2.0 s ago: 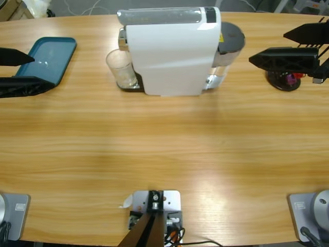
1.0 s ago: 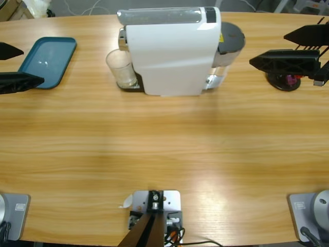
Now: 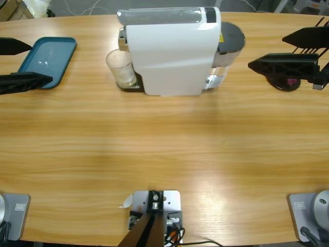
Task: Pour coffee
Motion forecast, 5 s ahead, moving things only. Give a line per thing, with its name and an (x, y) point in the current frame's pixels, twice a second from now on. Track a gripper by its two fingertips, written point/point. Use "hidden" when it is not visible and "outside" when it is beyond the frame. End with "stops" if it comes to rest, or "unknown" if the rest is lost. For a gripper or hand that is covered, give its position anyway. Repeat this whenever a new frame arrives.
left gripper: (32, 48)/(53, 79) (33, 50)/(54, 81) (36, 53)/(57, 83) (39, 56)/(60, 84) (47, 58)/(67, 86) (55, 59)/(74, 87) (62, 60)/(80, 87) (78, 50)/(94, 78) (93, 44)/(106, 70) (106, 44)/(116, 70) (115, 48)/(125, 73)
right gripper: (282, 40)/(248, 65) (282, 40)/(248, 65) (281, 41)/(248, 67) (281, 43)/(247, 68) (280, 46)/(247, 71) (279, 50)/(246, 75) (276, 55)/(244, 81) (277, 59)/(245, 85) (276, 62)/(245, 87) stops

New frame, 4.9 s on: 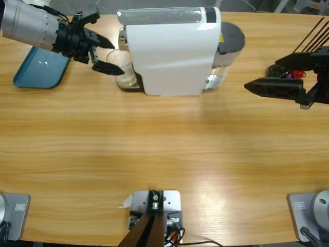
clear glass cup: (122, 68) (122, 68) (122, 68) (122, 69) (122, 70) (112, 67) (68, 51) (40, 40) (39, 42) (40, 50) (40, 50)
left gripper: (115, 48)/(124, 73) (117, 49)/(127, 73) (120, 52)/(130, 74) (123, 55)/(131, 74) (123, 56)/(131, 74) (113, 54)/(121, 71) (71, 40)/(79, 51) (44, 29)/(52, 37) (42, 31)/(50, 38) (43, 38)/(51, 47) (19, 18)/(31, 32)
right gripper: (275, 62)/(244, 86) (274, 62)/(243, 85) (272, 62)/(242, 84) (271, 61)/(241, 82) (271, 59)/(240, 80) (270, 59)/(240, 79) (269, 61)/(238, 80) (272, 68)/(242, 88) (277, 76)/(248, 97) (279, 74)/(249, 95) (285, 67)/(255, 89)

